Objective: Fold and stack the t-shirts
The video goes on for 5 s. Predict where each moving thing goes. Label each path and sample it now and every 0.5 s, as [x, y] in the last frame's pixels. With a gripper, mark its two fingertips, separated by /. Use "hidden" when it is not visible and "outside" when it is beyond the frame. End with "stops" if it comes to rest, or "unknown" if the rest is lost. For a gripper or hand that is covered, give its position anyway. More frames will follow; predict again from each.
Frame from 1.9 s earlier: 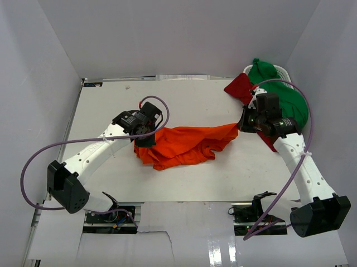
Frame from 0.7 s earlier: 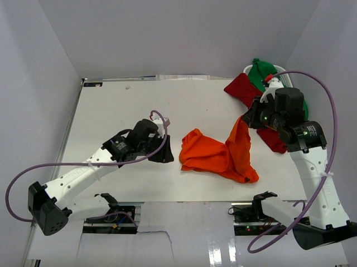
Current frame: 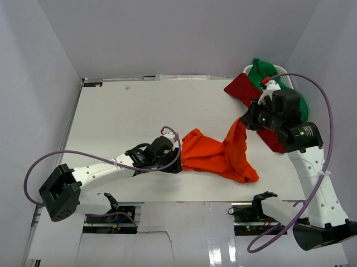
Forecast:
orange t-shirt: [220, 155] [220, 155] [220, 155] [218, 153] [208, 145] [185, 136] [175, 160] [182, 160] [179, 93] [172, 97] [180, 131]
robot's left gripper: [173, 167]/[182, 169] [180, 165]/[187, 167] [184, 166]/[186, 167] [184, 162]/[184, 162] [134, 114]/[134, 114] [105, 114]/[105, 114] [62, 127]/[62, 127] [147, 108]/[147, 108] [116, 42]/[116, 42] [135, 144]/[135, 144] [128, 158]/[128, 158]
robot's right gripper: [241, 119]/[241, 119] [240, 119]/[240, 119] [240, 120]/[240, 120] [240, 120]/[240, 120] [234, 105]/[234, 105] [252, 94]/[252, 94] [283, 135]/[283, 135] [220, 98]/[220, 98] [240, 32]/[240, 32] [212, 145]/[212, 145] [220, 168]/[220, 168]

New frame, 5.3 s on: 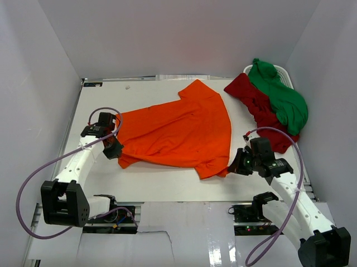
orange t-shirt: [180, 132] [175, 129] [174, 126] [173, 130] [170, 132] [191, 183] [168, 178] [145, 173] [139, 170] [167, 148] [181, 105]
robot's left gripper: [119, 156]/[119, 156] [111, 150]/[111, 150] [112, 150]/[112, 150] [117, 145]/[117, 145] [102, 107]/[102, 107] [88, 93]/[88, 93] [118, 87]/[118, 87] [78, 90]/[78, 90] [70, 92]/[70, 92] [98, 91]/[98, 91] [99, 90]/[99, 90]
robot's right gripper: [228, 170]/[228, 170] [229, 167]/[229, 167] [209, 153]/[209, 153] [207, 161]/[207, 161] [210, 122]/[210, 122] [274, 123]/[274, 123] [242, 123]/[242, 123] [185, 139]/[185, 139] [194, 141]/[194, 141] [244, 89]/[244, 89] [247, 56]/[247, 56]

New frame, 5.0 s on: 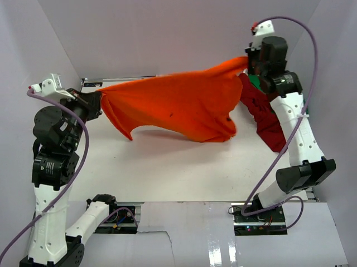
orange t-shirt: [181, 103] [172, 109] [189, 101] [192, 130] [184, 121] [191, 71] [180, 99] [172, 133] [170, 134] [168, 133] [167, 131]
robot's left gripper: [99, 90]/[99, 90] [117, 82]/[117, 82] [103, 71]/[103, 71] [75, 91]/[75, 91] [114, 67]/[114, 67] [110, 34]/[110, 34] [114, 116]/[114, 116] [125, 150]/[125, 150] [122, 157]/[122, 157] [119, 169]/[119, 169] [115, 174]/[115, 174]
robot's right gripper: [251, 59]/[251, 59] [247, 61]/[247, 61] [280, 57]/[280, 57] [312, 95]/[312, 95] [253, 45]/[253, 45] [259, 27]/[259, 27] [238, 120]/[238, 120] [226, 169]/[226, 169] [225, 158]/[225, 158] [219, 145]/[219, 145] [220, 133]/[220, 133]

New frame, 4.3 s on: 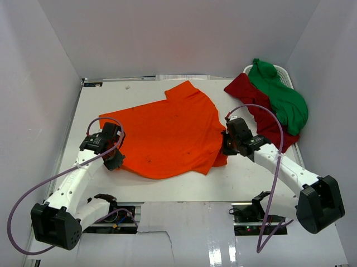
orange t-shirt: [169, 134] [167, 132] [165, 129] [164, 127] stops
robot's left gripper: [119, 166]/[119, 166] [116, 174]/[116, 174] [112, 174]/[112, 174] [110, 172]/[110, 172] [109, 172]/[109, 172] [106, 168]/[106, 168] [107, 165]/[107, 165] [108, 165]/[108, 165] [108, 159]/[108, 159] [89, 163]/[103, 151] [100, 151]/[115, 141]
robot's right gripper: [221, 151]/[221, 151] [219, 136]/[219, 136] [219, 125]/[219, 125] [214, 119]/[214, 119] [209, 115]/[209, 115] [205, 112]/[205, 112] [202, 111]/[202, 111] [201, 110]/[201, 110] [199, 107]/[200, 107] [197, 107]/[205, 105] [206, 123]/[214, 121]

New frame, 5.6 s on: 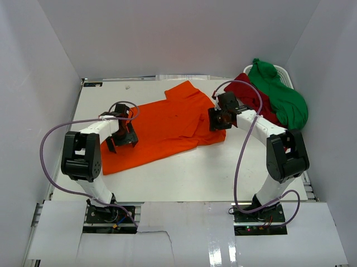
orange t-shirt: [162, 127] [163, 126] [164, 125] [165, 124] [165, 124] [163, 126] [163, 126] [163, 126] [167, 125] [172, 124] [172, 125]
robot's left gripper: [116, 152]/[132, 146] [115, 147]/[131, 143] [115, 141]/[131, 137] [115, 139]/[131, 136] [115, 143]/[131, 138] [114, 148]/[130, 143] [114, 130]/[131, 125] [109, 136]/[123, 129] [115, 131]/[129, 124] [121, 124]/[136, 118] [122, 132]/[137, 126]
robot's right gripper: [210, 130]/[218, 128] [212, 138]/[218, 137] [217, 142]/[217, 142] [219, 136]/[219, 136] [215, 130]/[223, 129] [213, 123]/[221, 123] [206, 110]/[214, 109] [197, 108]/[207, 107] [212, 118]/[223, 118] [217, 121]/[228, 121] [214, 115]/[226, 115]

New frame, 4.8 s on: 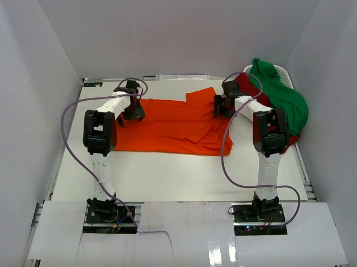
robot's left gripper: [123, 127]/[138, 122] [118, 129]/[133, 125] [119, 112]/[134, 106] [119, 117]/[134, 112] [112, 118]/[125, 111] [113, 118]/[126, 112] [115, 118]/[129, 112] [115, 118]/[129, 112] [116, 118]/[130, 112] [117, 116]/[131, 110] [114, 115]/[129, 109]
robot's right gripper: [215, 116]/[226, 117] [212, 113]/[223, 113] [194, 121]/[206, 119] [190, 141]/[200, 139] [191, 143]/[199, 142] [191, 143]/[197, 143] [191, 142]/[192, 142] [188, 136]/[188, 136] [182, 122]/[196, 119] [186, 114]/[201, 109] [196, 93]/[211, 90]

